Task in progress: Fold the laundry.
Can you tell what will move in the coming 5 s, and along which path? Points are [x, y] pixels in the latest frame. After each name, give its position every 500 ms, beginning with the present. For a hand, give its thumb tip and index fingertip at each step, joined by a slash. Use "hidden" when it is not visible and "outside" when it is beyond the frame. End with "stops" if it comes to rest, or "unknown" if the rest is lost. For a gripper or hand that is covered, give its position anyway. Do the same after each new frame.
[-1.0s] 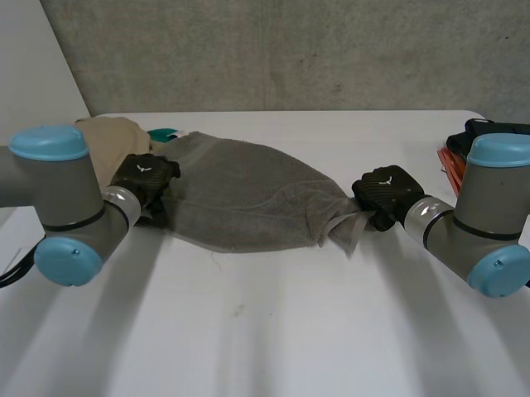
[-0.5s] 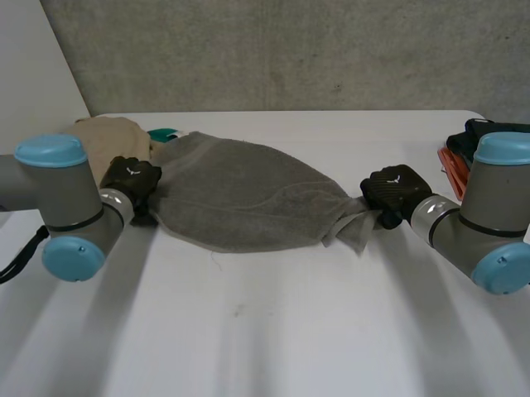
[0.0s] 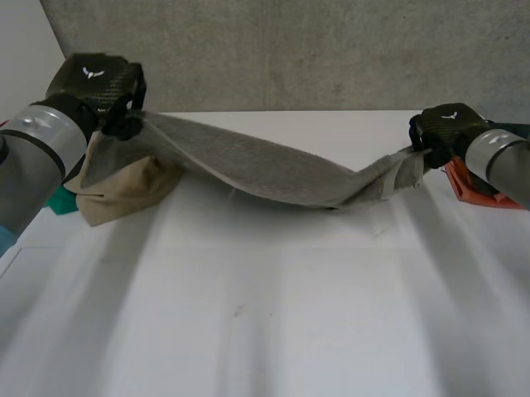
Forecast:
gray towel: [255, 166] [273, 197] [265, 204] [257, 212] [278, 129] [287, 127] [289, 187] [291, 188] [286, 194] [288, 218] [290, 223]
left robot hand: [135, 127]/[139, 112] [170, 132]/[176, 117] [164, 132]/[171, 117] [158, 132]/[165, 117] [142, 61]/[149, 42] [159, 104]/[165, 87] [179, 186]/[185, 171] [173, 184]/[180, 170] [164, 203]/[173, 190] [146, 254]/[161, 242] [122, 273]/[136, 247]
right robot hand: [428, 160]/[416, 148] [418, 183]/[397, 121] [403, 195]/[387, 153] [388, 208]/[376, 185] [424, 89]/[414, 71] [413, 110]/[401, 94] [401, 220]/[382, 192] [417, 248]/[392, 203] [424, 252]/[398, 216] [459, 257]/[438, 236] [461, 243]/[445, 224]

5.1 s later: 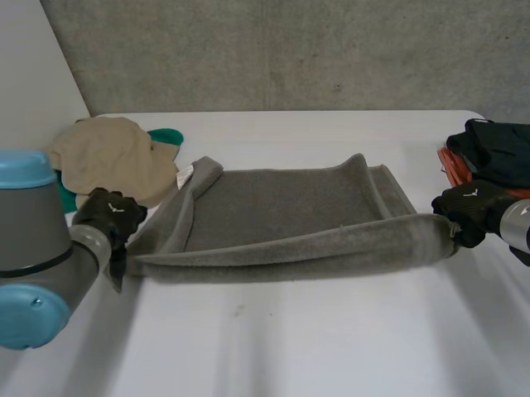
gray towel: [290, 223] [290, 243] [280, 46] [280, 149] [296, 270] [316, 273] [314, 267] [299, 257] [297, 242] [296, 198] [294, 161]
left robot hand: [118, 275]/[131, 246] [88, 293]/[109, 277] outside [142, 141]/[147, 126] [76, 322]/[101, 305] [136, 246]/[153, 231] [150, 220]/[161, 206] [141, 219]/[152, 206] [142, 218]/[153, 205] [152, 198]/[162, 185] [160, 182]/[171, 168]
right robot hand: [460, 240]/[445, 221] [497, 299]/[471, 280] outside [441, 155]/[430, 143] [524, 285]/[489, 258] [482, 268]/[439, 211] [429, 321]/[386, 248] [425, 348]/[394, 297] [439, 297]/[419, 275] [432, 236]/[417, 217] [426, 185]/[416, 169]

